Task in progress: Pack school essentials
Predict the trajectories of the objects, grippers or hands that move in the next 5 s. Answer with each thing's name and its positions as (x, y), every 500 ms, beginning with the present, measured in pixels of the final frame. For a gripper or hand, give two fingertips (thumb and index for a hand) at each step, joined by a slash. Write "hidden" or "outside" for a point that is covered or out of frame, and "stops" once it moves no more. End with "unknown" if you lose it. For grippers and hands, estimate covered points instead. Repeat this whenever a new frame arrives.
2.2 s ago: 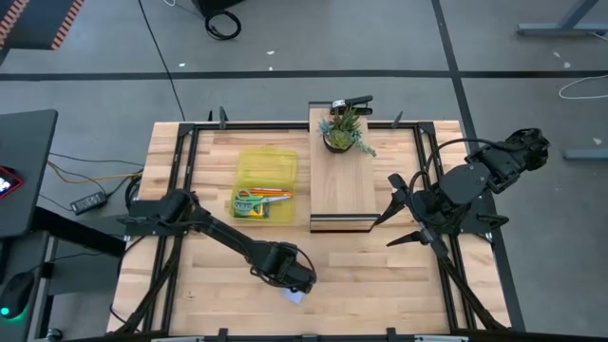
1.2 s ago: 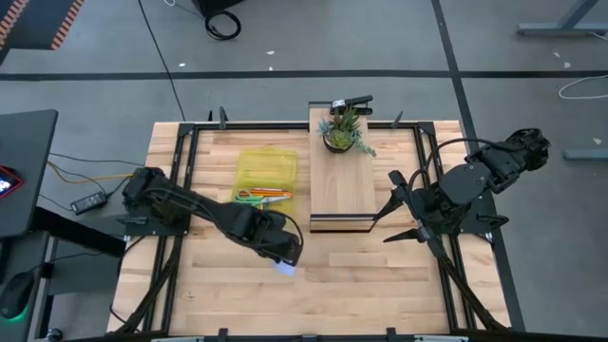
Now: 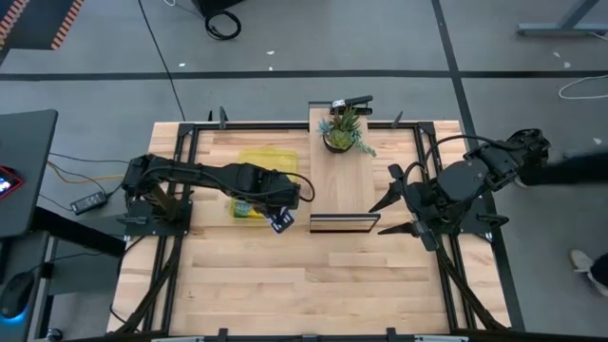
robot's left gripper: (275, 208)/(275, 208) (275, 195)/(275, 195) (275, 194)/(275, 194) (276, 192)/(276, 192) (277, 195)/(277, 195) (278, 199)/(278, 199) (280, 205)/(280, 205) (282, 209)/(282, 209) (282, 208)/(282, 210) (285, 204)/(285, 213) (283, 201)/(283, 207)
robot's right gripper: (379, 234)/(370, 213) (378, 234)/(369, 213) (377, 234)/(369, 212) (374, 228)/(367, 207) (374, 227)/(366, 206) stops

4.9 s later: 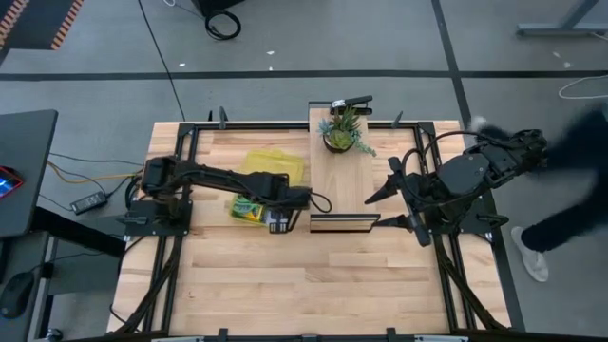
robot's left gripper: (285, 203)/(285, 210) (278, 177)/(279, 184) (276, 153)/(278, 159) (258, 125)/(261, 132) (238, 112)/(241, 119) (230, 127)/(232, 132) (222, 142)/(223, 145) (203, 144)/(203, 147) (199, 149)/(199, 152) (210, 156)/(211, 158) (223, 164)/(223, 165)
robot's right gripper: (372, 225)/(366, 204) (368, 218)/(363, 197) (367, 214)/(362, 193) (397, 166)/(393, 146) (415, 138)/(413, 120) (437, 126)/(437, 109) (437, 130)/(437, 114) (432, 134)/(432, 119) (426, 140)/(425, 126) (418, 155)/(417, 144) (415, 164)/(414, 156)

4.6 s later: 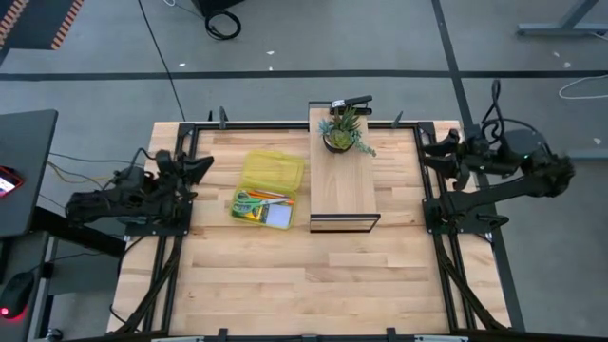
robot's left gripper: (213, 157)/(214, 159) (224, 165)/(225, 166) (227, 169)/(227, 169) (227, 169)/(227, 169) (228, 169)/(228, 169) (231, 177)/(231, 177) (235, 186)/(235, 186) stops
robot's right gripper: (417, 157)/(417, 147) (415, 165)/(414, 158) (402, 170)/(402, 168) (386, 178)/(386, 178) (380, 179)/(380, 179) stops

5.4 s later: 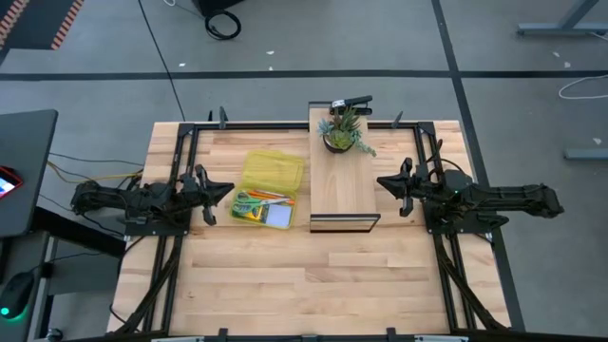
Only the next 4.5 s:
human hand: outside outside outside outside outside outside (0, 325)/(9, 305) (0, 301)/(11, 281) stops

